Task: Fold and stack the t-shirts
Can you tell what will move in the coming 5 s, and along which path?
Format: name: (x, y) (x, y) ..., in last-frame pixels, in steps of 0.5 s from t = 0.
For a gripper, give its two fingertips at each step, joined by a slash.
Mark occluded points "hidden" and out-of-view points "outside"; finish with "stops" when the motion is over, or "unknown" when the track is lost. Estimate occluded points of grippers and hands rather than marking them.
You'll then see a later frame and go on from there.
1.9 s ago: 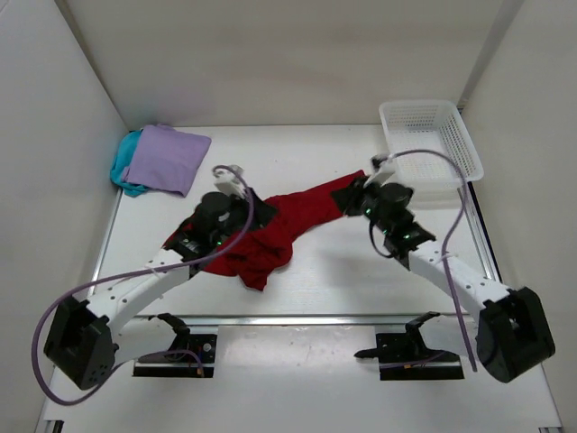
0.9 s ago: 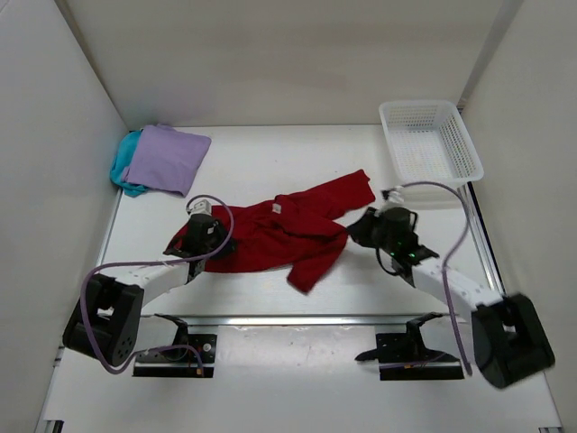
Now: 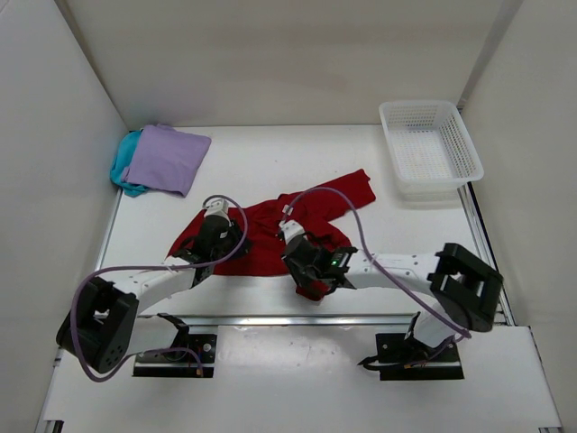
red t-shirt: (279, 233) (279, 233) (279, 233) (279, 232) (277, 232) (276, 234) (276, 234) (289, 231) (301, 205) (349, 199) (348, 213)
robot's left gripper: (243, 245)/(252, 242) (242, 245)/(251, 243) (239, 244)/(248, 241) (213, 247)/(222, 242) (162, 265)/(168, 257) (167, 270)/(171, 264) (171, 263)/(171, 263) (190, 214)/(190, 214) (159, 115)/(159, 115) (157, 102)/(157, 102) (266, 232)/(272, 231)
robot's right gripper: (294, 274)/(300, 270) (299, 271)/(305, 267) (306, 268)/(306, 267) (350, 240)/(350, 240) (358, 245)/(358, 245) (354, 245)/(354, 245) (354, 245)/(354, 245) (354, 243)/(354, 243) (398, 145)/(398, 145) (404, 64)/(404, 64) (383, 108)/(383, 108)

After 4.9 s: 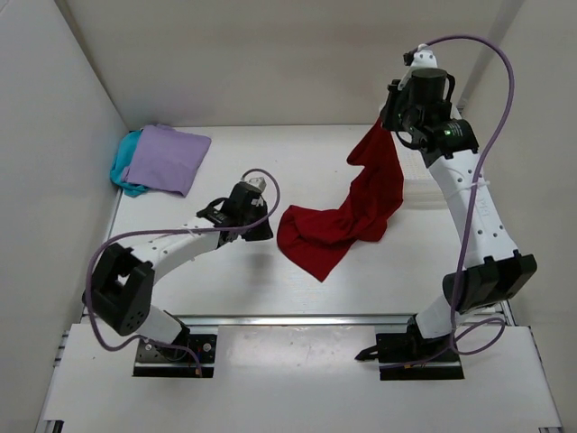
red t-shirt: (348, 213) (348, 213) (348, 215) (347, 217) (347, 217) (344, 216) (339, 215) stops
robot's left gripper: (268, 233)/(272, 232) (290, 231)/(299, 230) (312, 250)/(316, 249) (318, 243)/(324, 240) (317, 243)/(324, 238) (310, 230)/(310, 230) (283, 170)/(283, 170) (299, 223)/(301, 222) (298, 236)/(302, 233) (303, 233)/(307, 230) (305, 230)/(305, 230)
robot's right gripper: (382, 111)/(382, 111) (388, 114)/(388, 114) (391, 129)/(391, 129) (388, 137)/(388, 137) (386, 137)/(386, 137) (380, 145)/(380, 145) (380, 138)/(380, 138) (376, 154)/(376, 154) (371, 164)/(371, 164) (360, 171)/(360, 171) (364, 170)/(364, 170)

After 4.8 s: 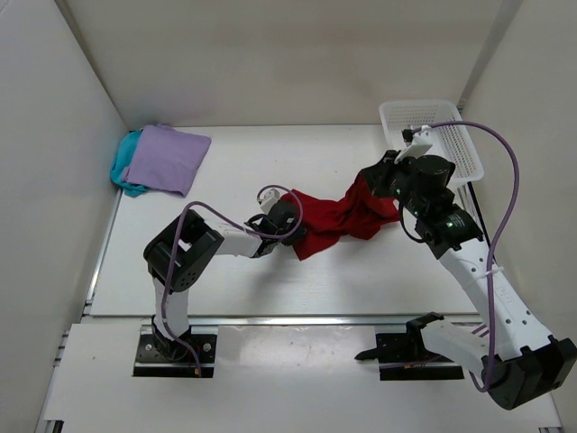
red t-shirt: (336, 216) (332, 211) (305, 208) (278, 208) (278, 197) (294, 156) (298, 145) (278, 195) (283, 178) (281, 197) (283, 168)
robot's left gripper: (306, 230)/(306, 230) (290, 209)/(290, 209) (183, 137)/(183, 137) (185, 146)/(185, 146) (211, 139)/(211, 139) (137, 19)/(137, 19) (174, 160)/(174, 160) (191, 230)/(191, 230) (182, 126)/(182, 126) (122, 61)/(122, 61) (181, 125)/(181, 125)
robot's right gripper: (363, 170)/(363, 170) (372, 171)/(372, 171) (422, 128)/(422, 128) (407, 86)/(407, 86) (378, 82)/(378, 82) outside (408, 180)/(408, 180) (379, 244)/(379, 244) (412, 137)/(412, 137) (441, 57)/(441, 57) (400, 71)/(400, 71)

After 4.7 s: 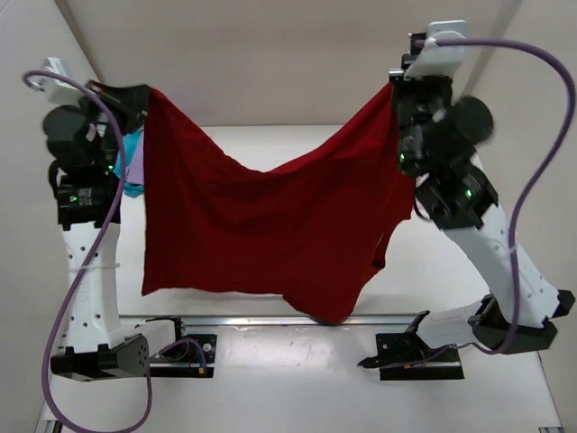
red t-shirt: (279, 219) (286, 136) (292, 103) (293, 155) (294, 201) (294, 203) (296, 195) (296, 191) stops
robot's left gripper: (144, 85)/(144, 85) (184, 103)/(184, 103) (126, 23)/(126, 23) (168, 171)/(168, 171) (184, 227)/(184, 227) (188, 230)/(188, 230) (185, 225)/(185, 225) (187, 212)/(187, 212) (189, 210)/(189, 209) (187, 204)/(189, 199) (188, 229)/(191, 223)
robot's right gripper: (416, 57)/(416, 57) (406, 58)/(406, 58) outside (409, 176)/(409, 176) (396, 236)/(396, 236) (387, 242)/(387, 242) (386, 196)/(386, 196) (381, 180)/(381, 180) (381, 169)/(381, 169) (380, 166)/(384, 168) (384, 211)/(384, 211)

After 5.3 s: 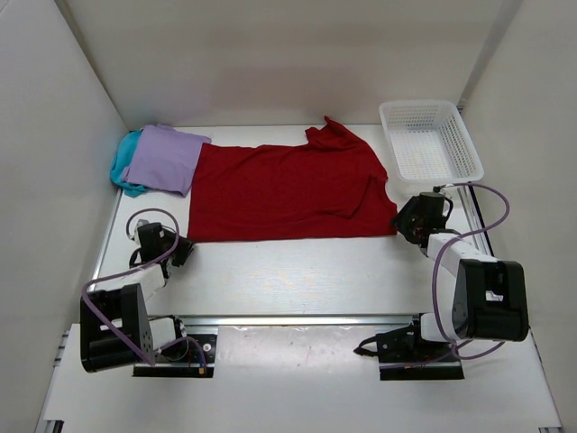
red t-shirt: (295, 188) (295, 189) (297, 198) (299, 207) stops
robot's left gripper: (190, 248)/(194, 241) (195, 239)/(195, 239) (185, 246)/(185, 246) (185, 266)/(190, 256) (266, 238)/(270, 237) (297, 249)/(301, 249) (283, 254)/(287, 254) (285, 252)/(289, 251) (289, 255)/(293, 254) stops
robot's right gripper: (393, 220)/(400, 226) (394, 230)/(394, 230) (403, 249)/(403, 249) (404, 247)/(410, 257) (356, 235)/(361, 238) (353, 238)/(358, 239) (348, 233)/(349, 234) (328, 204)/(335, 205) (333, 207)/(341, 207) (328, 207)/(336, 207) (328, 210)/(328, 210)

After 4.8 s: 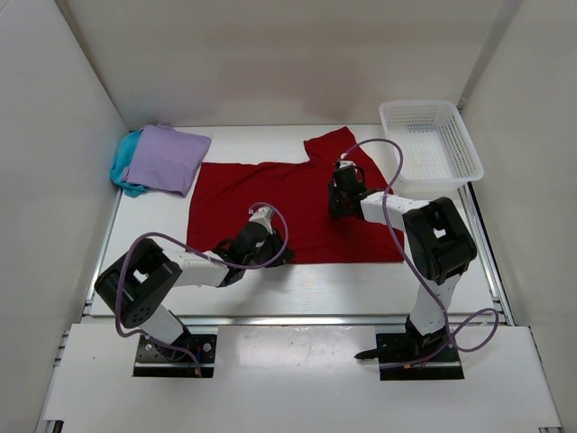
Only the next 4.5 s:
red t-shirt: (299, 207) (299, 207) (299, 207) (299, 209) (298, 233) stops
robot's left gripper: (291, 255)/(295, 254) (291, 255)/(294, 254) (280, 249)/(285, 248) (259, 252)/(264, 250) (259, 281)/(264, 280) (224, 180)/(230, 176) (194, 183)/(201, 178) (191, 189)/(200, 185) (201, 188)/(205, 186) (200, 185)/(200, 184)
robot's right gripper: (330, 210)/(331, 210) (316, 211)/(322, 210) (334, 218)/(336, 218) (342, 246)/(342, 246) (344, 273)/(346, 273) (326, 215)/(326, 215) (314, 238)/(314, 238) (311, 238)/(311, 238) (310, 238)/(310, 238) (311, 231)/(311, 231)

